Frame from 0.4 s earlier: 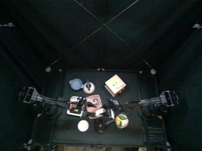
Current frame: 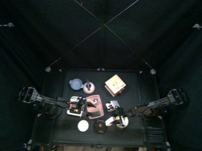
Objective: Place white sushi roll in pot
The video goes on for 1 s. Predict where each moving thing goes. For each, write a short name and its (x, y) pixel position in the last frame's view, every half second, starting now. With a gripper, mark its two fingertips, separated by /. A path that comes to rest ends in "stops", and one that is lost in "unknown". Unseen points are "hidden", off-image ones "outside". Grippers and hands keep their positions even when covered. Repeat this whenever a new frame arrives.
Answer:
right gripper: (106, 125)/(106, 120) (120, 122)/(118, 120) (121, 122)/(119, 120)

